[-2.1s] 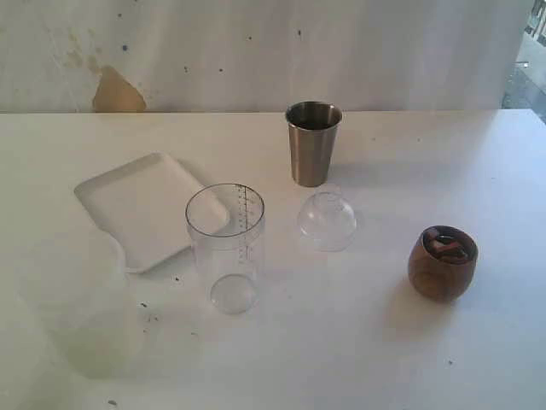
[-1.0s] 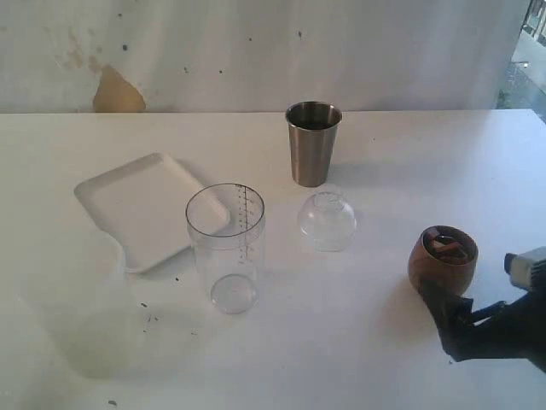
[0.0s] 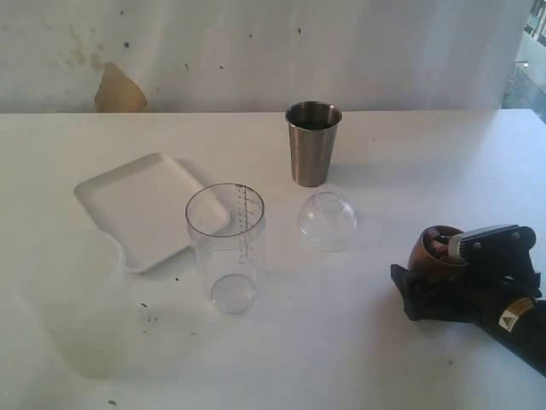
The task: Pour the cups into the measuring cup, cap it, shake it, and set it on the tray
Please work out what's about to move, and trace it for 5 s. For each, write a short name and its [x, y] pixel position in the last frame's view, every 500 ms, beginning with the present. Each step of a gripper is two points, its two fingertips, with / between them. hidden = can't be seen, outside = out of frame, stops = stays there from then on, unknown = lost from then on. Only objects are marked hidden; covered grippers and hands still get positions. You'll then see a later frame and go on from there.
wooden cup: [442, 263] [428, 245] [415, 227] [392, 203] [332, 152] [287, 123] [263, 127] [252, 133] [251, 140] [250, 144] [247, 138]
brown solid pieces: [446, 248] [433, 229] [421, 211] [397, 187] [332, 138] [281, 114] [251, 127] [238, 138] [238, 147] stops
robot's right gripper: [393, 270]/[460, 253] [390, 259]/[457, 242] [380, 266]/[426, 247] [343, 195]/[384, 174] [266, 130]/[311, 96] [245, 160]/[277, 111] [231, 161]/[246, 97] [239, 167]/[239, 101] [242, 172]/[234, 107] [245, 178]/[229, 115] [242, 166]/[225, 103]

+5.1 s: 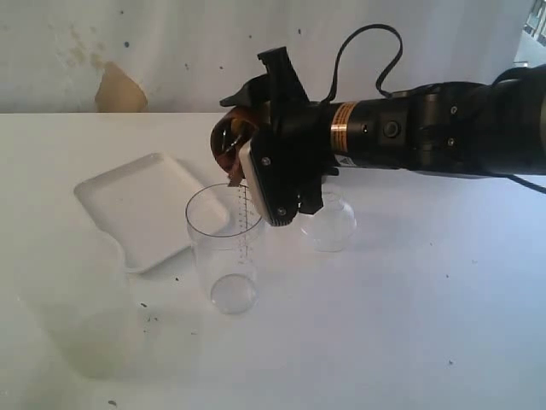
wooden cup: [246, 137] [241, 138] [236, 139] [236, 144] [236, 154] [232, 159] [234, 159] [224, 144] [226, 146] [223, 143] [217, 137]
brown solid pieces: [235, 149] [232, 151] [229, 153] [230, 160] [232, 173] [230, 180] [232, 183] [221, 173] [227, 251] [229, 283] [229, 283]
robot's right gripper: [243, 166]/[224, 104] [246, 163]/[221, 104] [242, 148]/[216, 89] [243, 171]/[208, 122] [243, 169]/[202, 128] [242, 171]/[196, 139] [244, 168]/[195, 142] [234, 155]/[189, 119] [236, 153]/[185, 131] [228, 138]/[174, 119] [234, 151]/[181, 133]

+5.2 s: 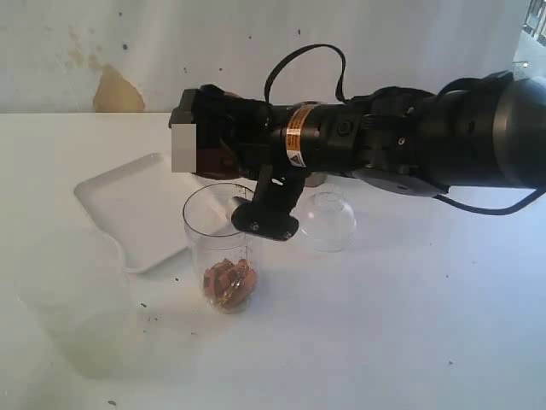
wooden cup: [214, 135] [212, 134] [212, 133] [212, 133] [213, 133] [206, 129] [207, 132] [207, 130] [213, 93] [220, 47] [218, 38]
robot's right gripper: [224, 143]/[173, 118] [221, 137]/[166, 120] [221, 140]/[168, 118] [221, 140]/[168, 117] [221, 140]/[168, 117] [214, 126]/[158, 124] [217, 140]/[164, 113] [215, 145]/[168, 105] [190, 89]/[221, 22] [193, 79]/[235, 21] [189, 67]/[235, 9]

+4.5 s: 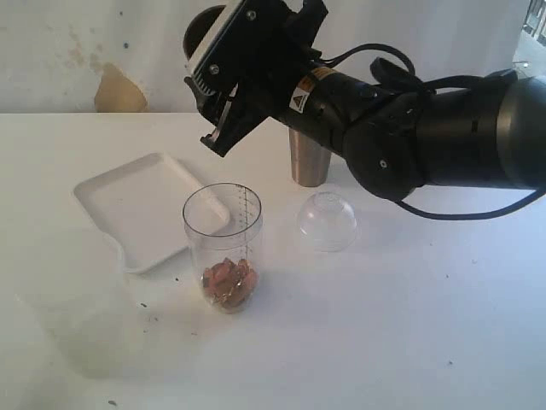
wooden cup: [220, 47] [218, 38] [244, 68] [359, 110] [456, 150] [431, 177] [425, 192] [428, 208] stops
robot's right gripper: [193, 79]/[235, 21] [189, 67]/[235, 9] [206, 82]/[263, 57] [352, 89]/[408, 74] [410, 155]/[462, 142] [390, 180]/[431, 168] [388, 198]/[427, 179] [393, 198]/[437, 180] [395, 126]/[443, 115] [327, 125]/[383, 100] [303, 144]/[353, 119]

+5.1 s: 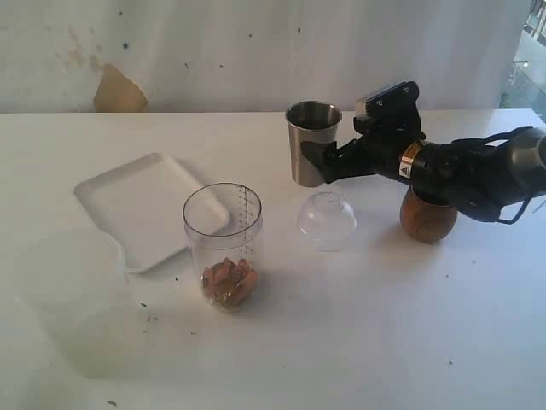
steel cup: [312, 143] [312, 143] [310, 143] [308, 143] [308, 142] [307, 141] [303, 129] [293, 76] [286, 87] [280, 105] [275, 112]
robot's right gripper: [302, 148]/[351, 124] [292, 151]/[337, 128] [282, 152]/[325, 129] [269, 142]/[312, 120] [271, 139]/[315, 119] [272, 133]/[317, 116] [274, 136]/[308, 122] [256, 62]/[292, 45] [258, 64]/[296, 40] [232, 125]/[261, 83] [240, 140]/[261, 88]

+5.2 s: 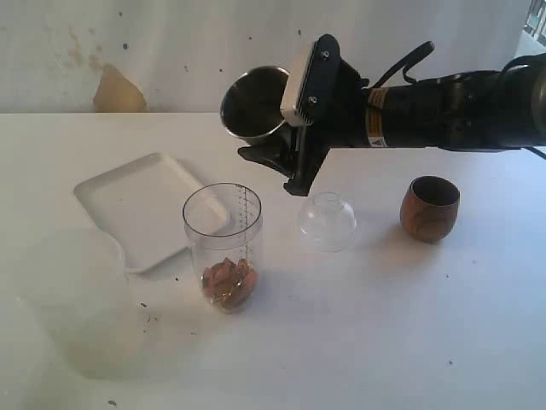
steel cup: [273, 114] [271, 115] [269, 118] [268, 121] [267, 122] [266, 119] [265, 112] [261, 110] [258, 107] [290, 77] [339, 32]
robot's right gripper: [241, 148]/[258, 94] [243, 151]/[255, 91] [245, 158]/[250, 95] [247, 160]/[247, 96] [248, 160]/[246, 95] [251, 159]/[245, 95] [249, 150]/[243, 86] [248, 141]/[242, 76] [243, 146]/[234, 81] [233, 119]/[252, 60] [353, 31]/[397, 7]

